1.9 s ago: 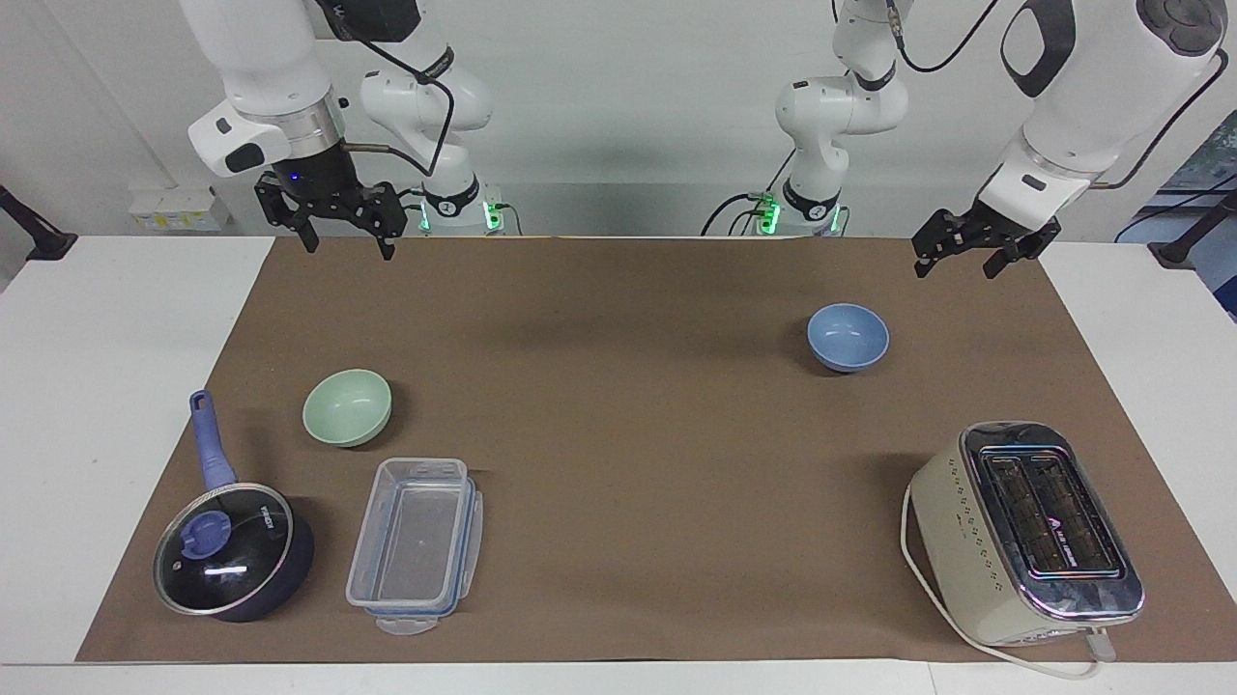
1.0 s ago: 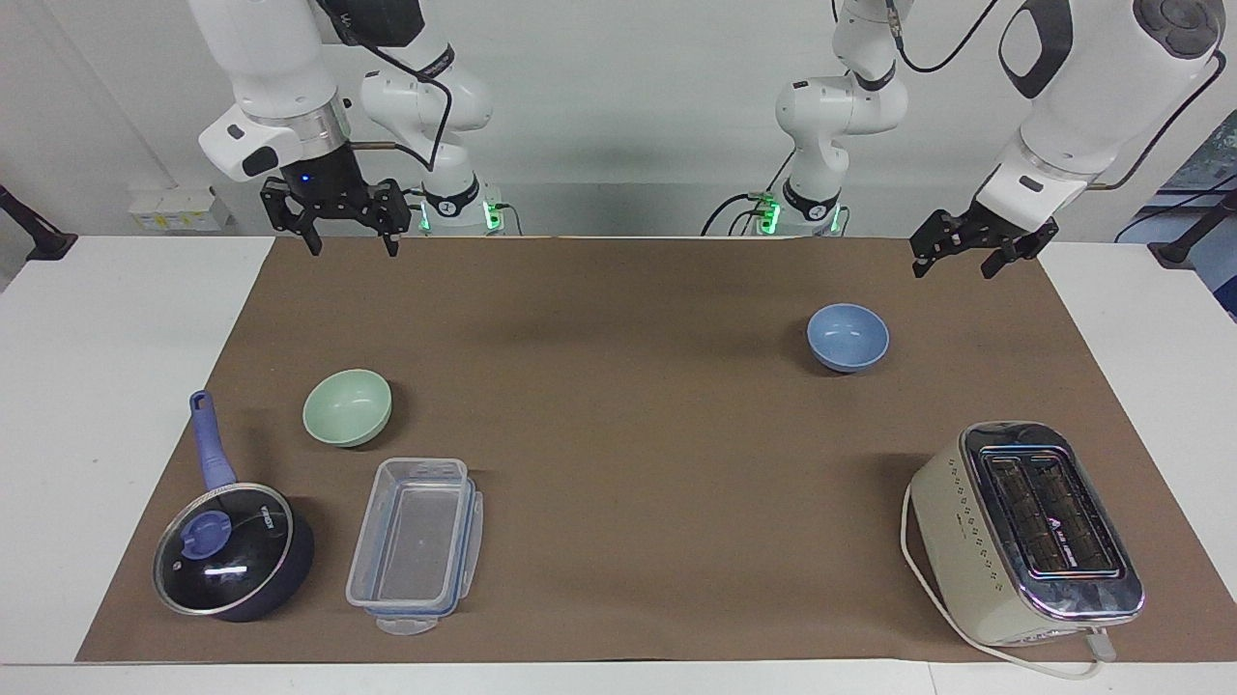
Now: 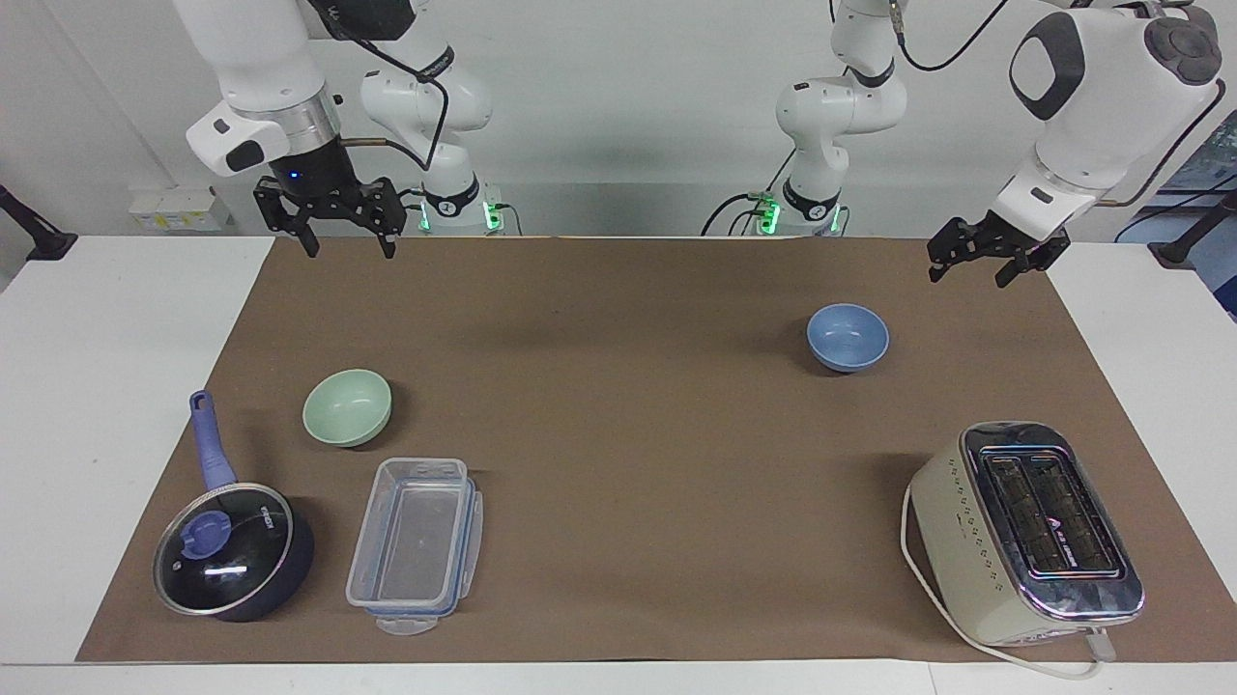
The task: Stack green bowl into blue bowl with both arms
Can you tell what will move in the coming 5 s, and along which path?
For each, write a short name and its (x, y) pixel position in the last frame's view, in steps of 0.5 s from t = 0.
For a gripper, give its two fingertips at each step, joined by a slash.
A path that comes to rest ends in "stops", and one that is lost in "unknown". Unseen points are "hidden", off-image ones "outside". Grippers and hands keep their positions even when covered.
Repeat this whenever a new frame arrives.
blue bowl: (847, 338) (847, 338) (847, 338) (847, 338) (844, 334) (851, 322) (798, 324) (688, 338) (640, 342) (659, 349) (659, 349)
robot's left gripper: (938, 276)/(1000, 280) (935, 292)/(994, 297) (902, 312)/(955, 318) (859, 336)/(901, 342) (872, 344)/(875, 344) (890, 325)/(893, 325) (829, 331)/(832, 332) (714, 346)/(717, 346) (669, 352)/(674, 352) (704, 376)/(748, 373) (813, 384)/(863, 380)

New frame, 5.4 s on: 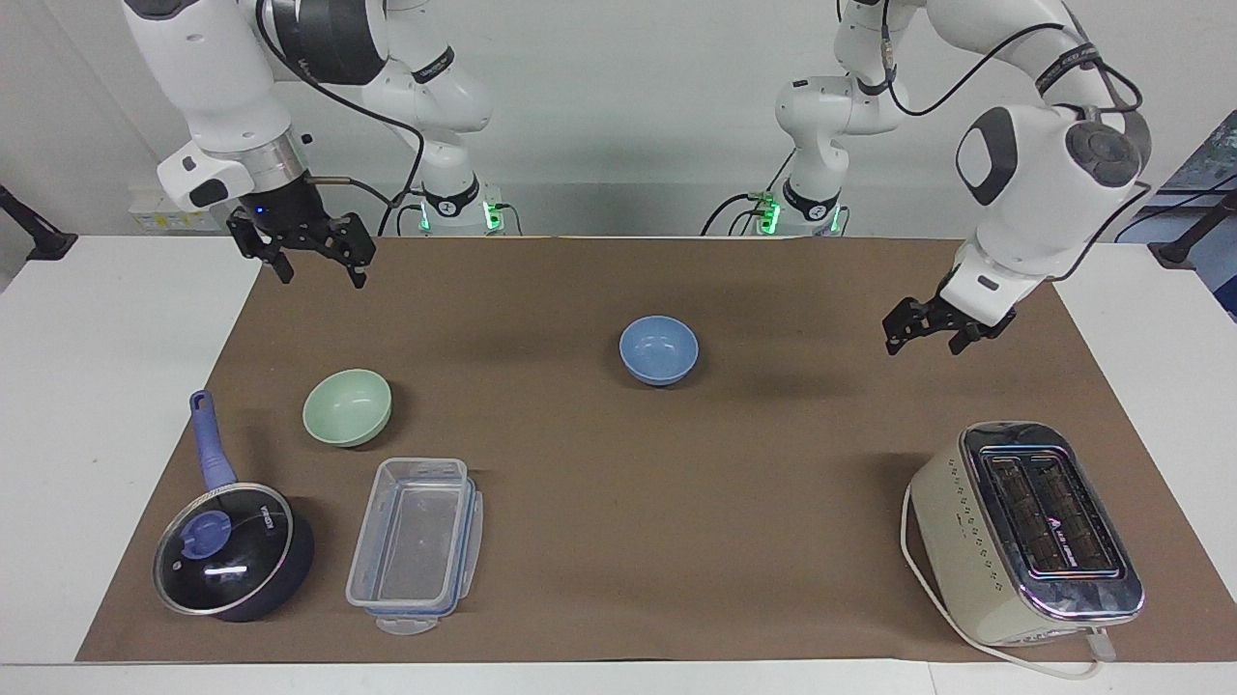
green bowl: (348, 407) (348, 407) (348, 407) (348, 407) (348, 407) (352, 410) (375, 368) (458, 346) (560, 331) (625, 322) (653, 327)
robot's left gripper: (898, 349)/(957, 347) (933, 289)/(999, 287) (937, 276)/(1004, 273) stops
robot's right gripper: (291, 279)/(358, 284) (305, 339)/(367, 341) (279, 397)/(336, 396) (291, 415)/(341, 413) (300, 417)/(334, 416) (313, 417)/(316, 417) (333, 373)/(336, 373) (405, 356)/(408, 355) (523, 346)/(526, 345) (581, 327)/(584, 326) (612, 339)/(615, 338)

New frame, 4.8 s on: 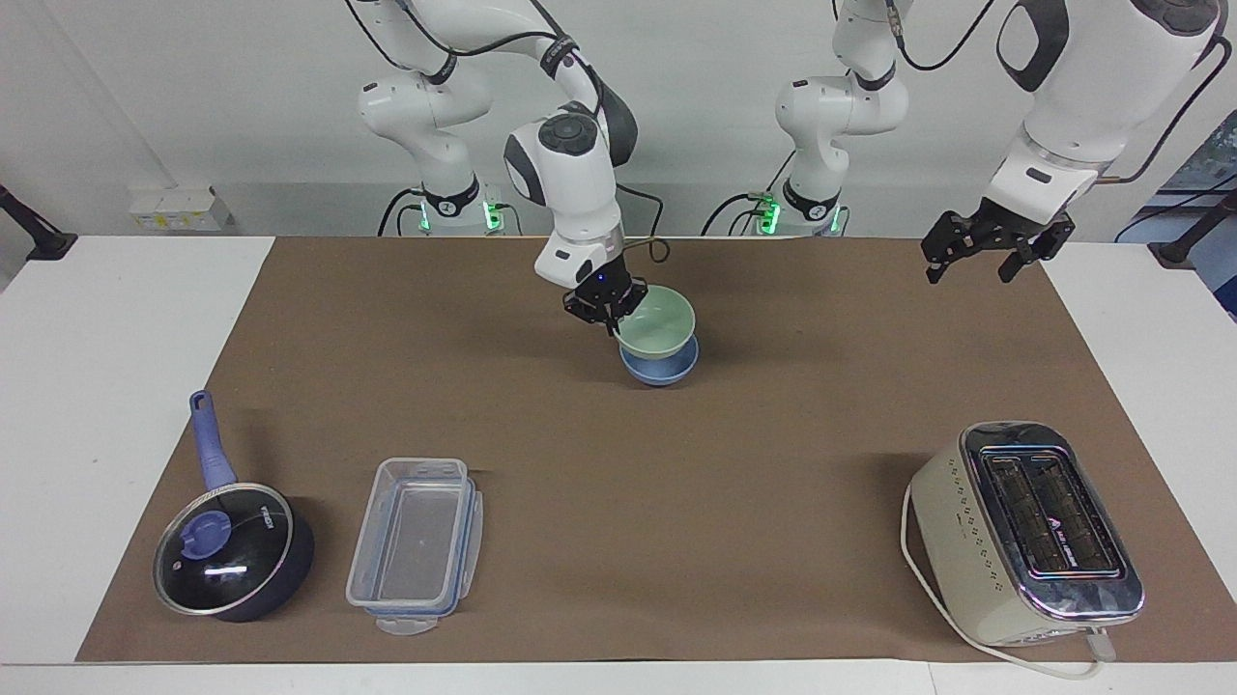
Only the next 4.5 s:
robot's right gripper: (611, 332)/(613, 332) (618, 345)/(621, 344) (621, 345)/(623, 344) (622, 350)/(624, 349) (612, 353)/(636, 347) (539, 344)/(595, 337) (395, 311)/(459, 312) (325, 258)/(396, 267) (323, 251)/(392, 260) (315, 240)/(385, 247)

